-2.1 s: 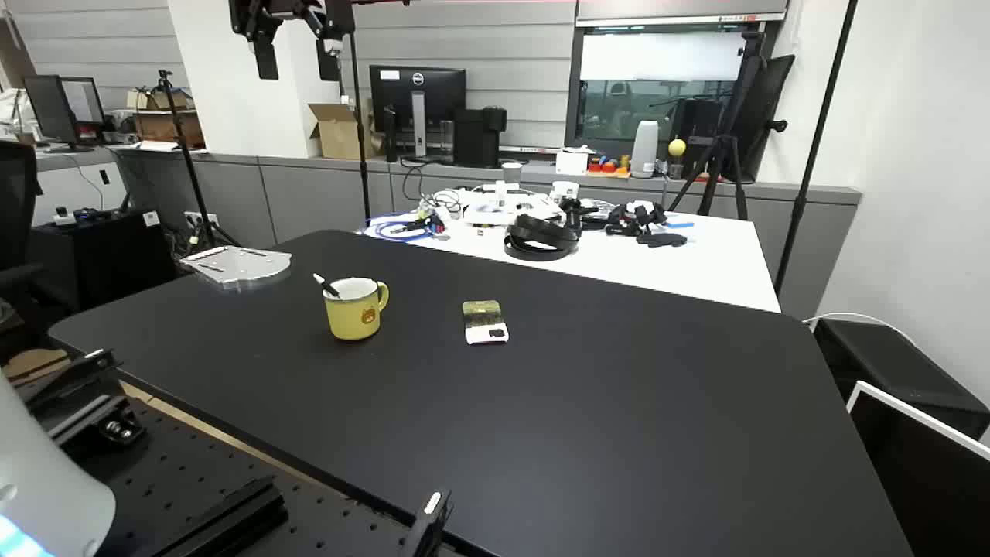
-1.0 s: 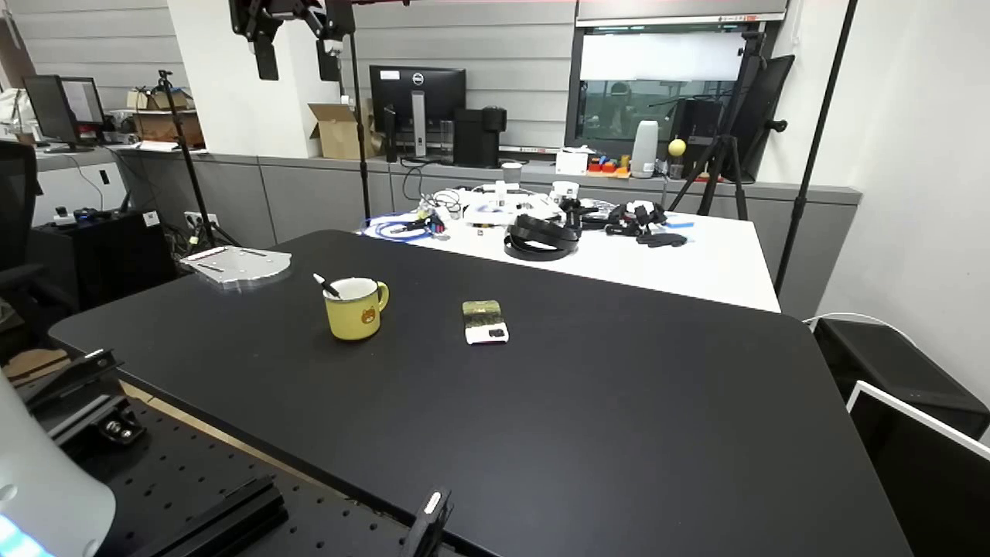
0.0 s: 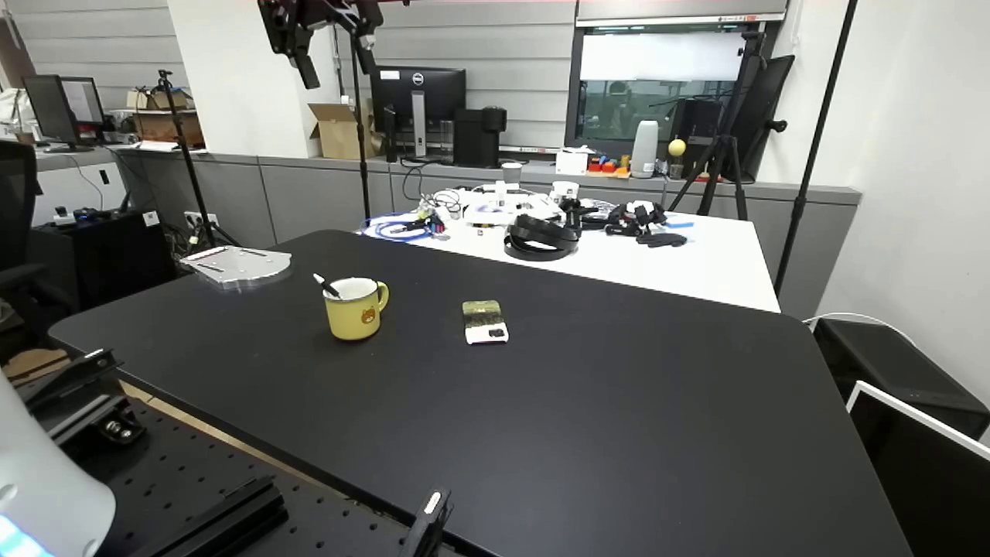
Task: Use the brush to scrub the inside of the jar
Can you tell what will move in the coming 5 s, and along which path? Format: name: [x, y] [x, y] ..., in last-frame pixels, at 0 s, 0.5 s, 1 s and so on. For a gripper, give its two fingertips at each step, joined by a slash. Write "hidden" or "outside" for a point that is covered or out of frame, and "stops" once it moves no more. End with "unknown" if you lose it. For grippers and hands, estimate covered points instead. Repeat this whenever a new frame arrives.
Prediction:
gripper: [368, 73]/[315, 87] [362, 103]/[319, 116] [349, 136]/[317, 153] [326, 152]/[297, 172] [318, 168]/[288, 184] [319, 167]/[288, 184] [319, 170]/[288, 187] [321, 192]/[290, 210] [324, 215]/[295, 234] [328, 239]/[300, 257] [331, 257]/[303, 275]

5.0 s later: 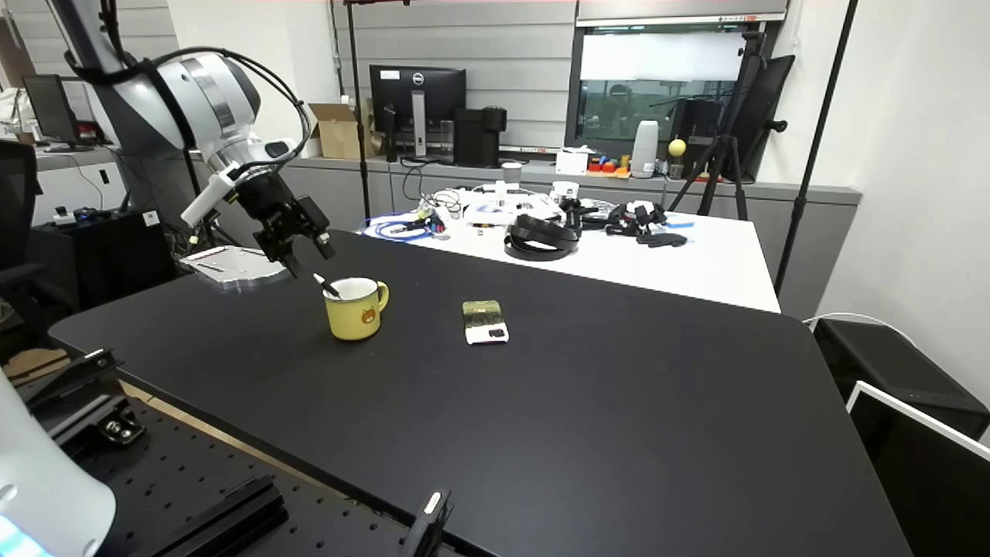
black and white marker pen: [339, 297] [339, 297] [338, 298] [338, 300] [340, 300] [340, 300] [342, 300] [346, 300] [350, 299] [349, 285] [348, 266]
gripper: [331, 257]/[303, 275] [336, 260]/[309, 278] [340, 266]/[319, 280] [337, 275]/[327, 282] [340, 272]/[317, 288] [341, 276]/[311, 293] [342, 284]/[310, 299] [336, 295]/[322, 301] [334, 291]/[328, 294] [335, 276]/[330, 278] [335, 259]/[330, 261]

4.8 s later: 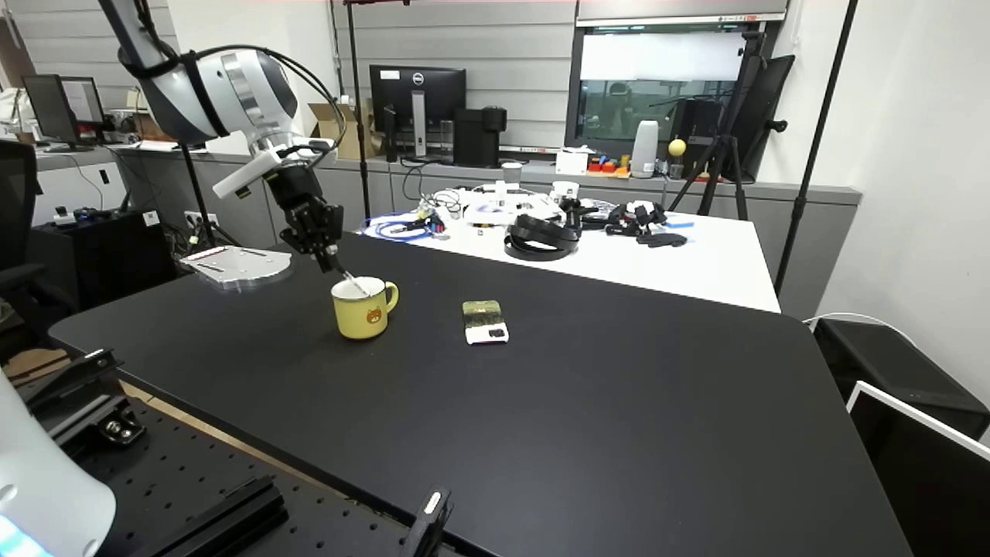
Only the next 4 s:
black and white marker pen: [348, 275] [348, 251] [340, 217] [329, 235] [334, 262] [341, 290] [344, 306] stops
gripper: [335, 269]/[330, 271] [333, 237]/[328, 239] [324, 203]/[319, 205] [312, 223]/[306, 224] [323, 257]/[318, 258] [328, 290]/[324, 291] [329, 309]/[325, 310] [341, 296]/[324, 298] [347, 263]/[320, 265]

